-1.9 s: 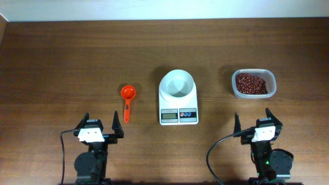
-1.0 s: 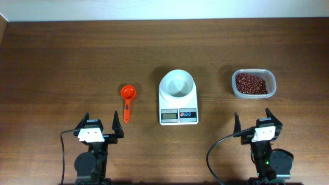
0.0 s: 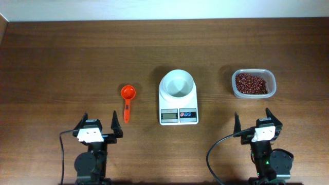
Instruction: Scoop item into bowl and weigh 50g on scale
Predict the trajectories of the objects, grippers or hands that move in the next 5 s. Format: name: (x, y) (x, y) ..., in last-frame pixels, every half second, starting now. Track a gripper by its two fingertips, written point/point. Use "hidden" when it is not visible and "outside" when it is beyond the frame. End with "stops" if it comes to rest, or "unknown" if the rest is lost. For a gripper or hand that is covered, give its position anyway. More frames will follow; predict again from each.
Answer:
orange measuring scoop: (128, 99) (128, 99) (128, 99) (128, 99) (128, 99) (128, 99) (128, 99) (127, 99) (128, 88) (142, 87) (148, 86)
robot's left gripper: (87, 114)/(114, 112) (89, 116)/(116, 115) (94, 76)/(118, 74) (117, 114)/(127, 112) (124, 106)/(136, 107) (122, 114)/(134, 115) (124, 105)/(133, 105) (126, 104)/(130, 104) (127, 89)/(130, 88) (146, 92)/(147, 89) (151, 92)/(151, 88)
robot's right gripper: (237, 113)/(265, 109) (237, 113)/(266, 109) (237, 113)/(266, 109) (237, 113)/(266, 109) (237, 113)/(266, 109) (237, 113)/(266, 109) (237, 113)/(266, 109) (237, 113)/(266, 109) (237, 113)/(266, 109) (230, 114)/(257, 107) (236, 83)/(257, 81)

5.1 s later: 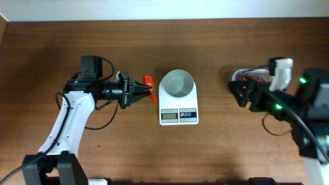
orange measuring scoop: (149, 86) (154, 85) (158, 85) (169, 82) (204, 77) (263, 79) (265, 84) (258, 83) (253, 82) stops
robot's left gripper: (151, 92)/(151, 88) (166, 93)/(166, 89) (165, 92)/(166, 89) (166, 90)/(167, 87) (151, 84)/(163, 72) (150, 76)/(150, 76) (176, 93)/(176, 93) stops
robot's right gripper: (231, 83)/(246, 84) (166, 94)/(180, 92) (166, 91)/(170, 91) (168, 91)/(168, 91) (209, 76)/(209, 76) (272, 80)/(272, 80) (267, 82)/(268, 82) (256, 79)/(256, 79) (252, 78)/(252, 78) (247, 72)/(263, 73) (245, 69)/(261, 71)

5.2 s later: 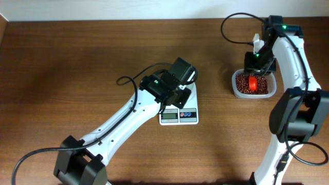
robot's left gripper: (178, 93)/(178, 93) (178, 93)/(178, 93) (178, 93)/(178, 93) (178, 93)/(178, 93) (191, 118)/(191, 118) (186, 116)/(186, 116) (186, 115)/(186, 115) (184, 115)/(184, 115) (184, 115)/(184, 115) (184, 114)/(184, 114) (182, 110)/(182, 110)
robot's right gripper: (245, 73)/(254, 74) (252, 85)/(257, 85) (256, 81)/(256, 81) (250, 70)/(271, 72) (275, 70)/(300, 78) stops

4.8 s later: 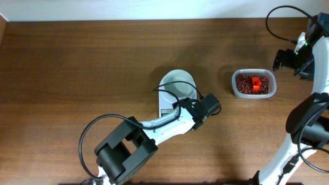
robot's left gripper: (182, 109)/(182, 109) (182, 113)/(182, 113) (184, 119)/(184, 119) (184, 116)/(184, 116) (185, 113)/(185, 113) (188, 114)/(188, 114) (100, 58)/(100, 58) (111, 95)/(111, 95) (136, 97)/(140, 97) (151, 104)/(174, 111) (148, 103)/(172, 110)
robot's right gripper: (275, 69)/(300, 78) (275, 69)/(300, 78) (275, 69)/(300, 78) (275, 69)/(300, 78) (275, 69)/(300, 78) (275, 69)/(300, 78) (275, 69)/(300, 77) (275, 69)/(300, 77) (275, 67)/(295, 74) (261, 60)/(280, 63) (243, 76)/(265, 77)

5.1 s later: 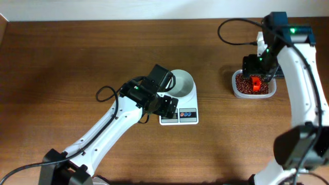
orange measuring scoop: (256, 84) hidden hidden hidden (257, 83) (255, 83) (256, 83) (261, 82) (269, 80) (267, 71) (251, 68)
robot's right gripper: (246, 75)/(269, 76) (246, 82)/(270, 83) (254, 83)/(262, 83) (255, 84)/(257, 84) (259, 85)/(259, 85) (251, 84)/(251, 84) (257, 85)/(257, 85) (267, 85)/(267, 85) (277, 85)/(277, 85) (277, 76)/(277, 76) (258, 72)/(258, 72)

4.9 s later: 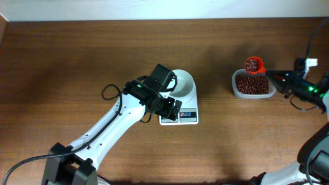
orange measuring scoop: (258, 67) (226, 71) (204, 74) (193, 75) (187, 75) (184, 73) (181, 72) (189, 68) (220, 68) (255, 79) (267, 83)
robot's right gripper: (266, 73)/(266, 73) (231, 75)/(231, 75) (213, 77)/(213, 77) (199, 77)/(200, 77) (194, 75)/(194, 75) (188, 77)/(188, 77) (188, 76)/(188, 76) (194, 71)/(194, 71) (231, 72)/(231, 72) (260, 83)/(260, 83) (265, 88)/(265, 88)

